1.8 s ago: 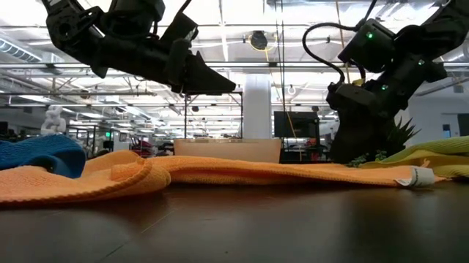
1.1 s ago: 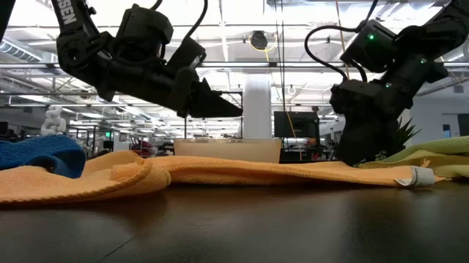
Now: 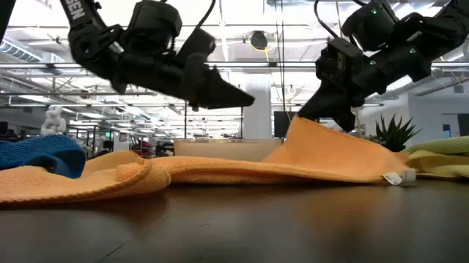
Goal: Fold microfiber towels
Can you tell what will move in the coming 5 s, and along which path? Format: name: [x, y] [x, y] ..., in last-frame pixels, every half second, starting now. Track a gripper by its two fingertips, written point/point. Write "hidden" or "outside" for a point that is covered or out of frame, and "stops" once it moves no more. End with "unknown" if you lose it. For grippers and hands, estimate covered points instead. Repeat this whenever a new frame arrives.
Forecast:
orange microfiber towel: [299, 159] [295, 153] [293, 149] [292, 148] [286, 145] [264, 139] [264, 138] [262, 139] [259, 137] [258, 120] [294, 80]
left gripper: [254, 99]/[249, 103] [274, 95]/[267, 101] [286, 92]/[278, 98] [285, 90]/[280, 94] [280, 87]/[278, 89] [260, 78]/[259, 79] [263, 75]/[261, 76] [261, 78]/[259, 80] [259, 76]/[257, 77] [256, 56]/[254, 58] outside
right gripper: [298, 115]/[300, 117] [291, 96]/[293, 98] [287, 84]/[289, 86] [287, 81]/[290, 84] [293, 82]/[297, 88] [323, 102]/[329, 117] [331, 128]/[349, 131] [333, 134]/[344, 141] [332, 124]/[335, 126] [330, 75]/[333, 76] outside

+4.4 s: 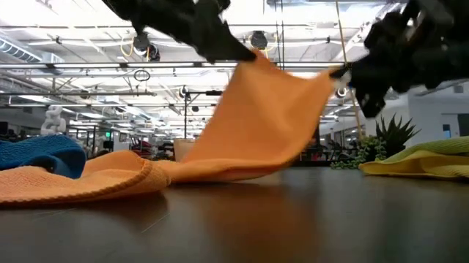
orange microfiber towel: [251, 128] [287, 88] [322, 47] [283, 130] [274, 146] [273, 146] [273, 150] [271, 154] [267, 153] [265, 157] [270, 165]
left gripper: [256, 56]/[254, 58] outside outside [224, 97]/[226, 95] [224, 109]/[226, 107] [224, 124]/[226, 122] [221, 129]/[223, 126] [219, 122]/[221, 119] [220, 109]/[222, 105] [217, 109]/[219, 104] [217, 127]/[220, 121]
right gripper: [330, 75]/[333, 76] outside outside [305, 85]/[307, 88] [305, 96]/[307, 98] [305, 110]/[308, 111] [316, 134]/[318, 135] [324, 148]/[327, 149] [325, 139]/[329, 141] [323, 137]/[327, 135] [304, 135]/[302, 126]

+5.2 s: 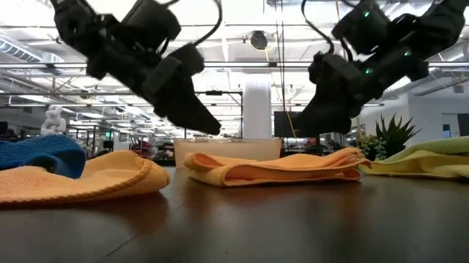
orange microfiber towel: [273, 169] [273, 169] [273, 169] [273, 169] [273, 168] [267, 164] [237, 121] [224, 126] [225, 135] [228, 146] [230, 153]
left gripper: [217, 134]/[221, 127] [209, 139]/[204, 142] [202, 145]/[188, 156] [210, 152]/[191, 169] [204, 161]/[198, 168] [203, 161]/[198, 162] [202, 87]/[200, 88] [197, 100]/[195, 101] [199, 116]/[195, 117] [202, 133]/[197, 134] [205, 122]/[199, 124]
right gripper: [297, 134]/[292, 123] [299, 140]/[294, 127] [301, 146]/[296, 132] [301, 160]/[288, 152] [292, 159]/[286, 156] [297, 144]/[295, 143] [274, 91]/[276, 91] [259, 106]/[262, 107] [257, 118]/[260, 120] [258, 130]/[261, 132] [259, 126]/[262, 129]

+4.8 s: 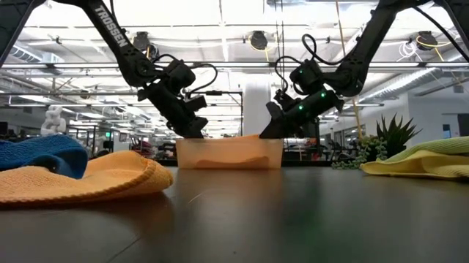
left gripper: [204, 143]/[198, 145] [206, 89]/[202, 94] [196, 64]/[196, 70] [182, 62]/[184, 70] [159, 60]/[162, 63] [93, 91]/[101, 61] [0, 139]/[11, 135] [0, 162]/[15, 157] [0, 128]/[0, 128] [0, 142]/[0, 139] [0, 150]/[0, 146]
right gripper: [259, 137]/[262, 140] [258, 108]/[261, 114] [268, 79]/[266, 89] [278, 56]/[271, 68] [279, 33]/[274, 45] [288, 7]/[295, 6] [286, 0]/[292, 0] [308, 0]/[315, 0] [271, 0]/[278, 0] [264, 0]/[273, 0] [256, 0]/[264, 0]

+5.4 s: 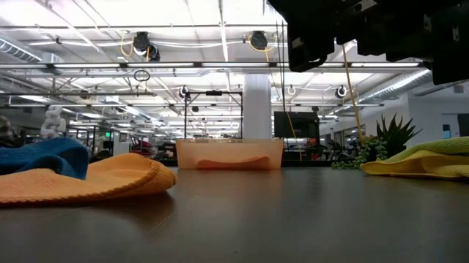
blue microfiber towel: [42, 157] [42, 157] [42, 157] [44, 157] [65, 113] [77, 83] [77, 82] [81, 79] [83, 77] [85, 74] [98, 73]
right gripper: [256, 0]/[264, 0] [251, 0]/[259, 1] [250, 0]/[258, 1] [221, 0]/[224, 4] [199, 0]/[198, 8] [185, 18]/[182, 33] [164, 49]/[160, 74] [166, 24]/[150, 47] [158, 0]/[144, 0] [162, 0]/[155, 6] [172, 0]/[169, 1]

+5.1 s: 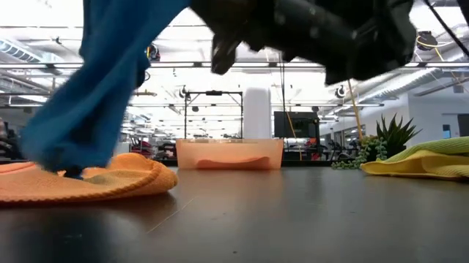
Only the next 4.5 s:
blue microfiber towel: [101, 73] [196, 99] [213, 90] [229, 82] [320, 117] [322, 118] [322, 119] [319, 120] [311, 123] [311, 122]
left gripper: outside [99, 64]/[107, 56] [136, 54]/[136, 41] [173, 44]/[166, 26] [174, 42]/[167, 21] [95, 161]/[126, 156] [94, 183]/[130, 166] [77, 186]/[125, 161] [13, 134]/[97, 115] [0, 157]/[111, 144]
right gripper: [174, 0]/[172, 0] [224, 0]/[221, 0] [238, 0]/[236, 0] [253, 0]/[251, 0] outside outside outside outside outside outside

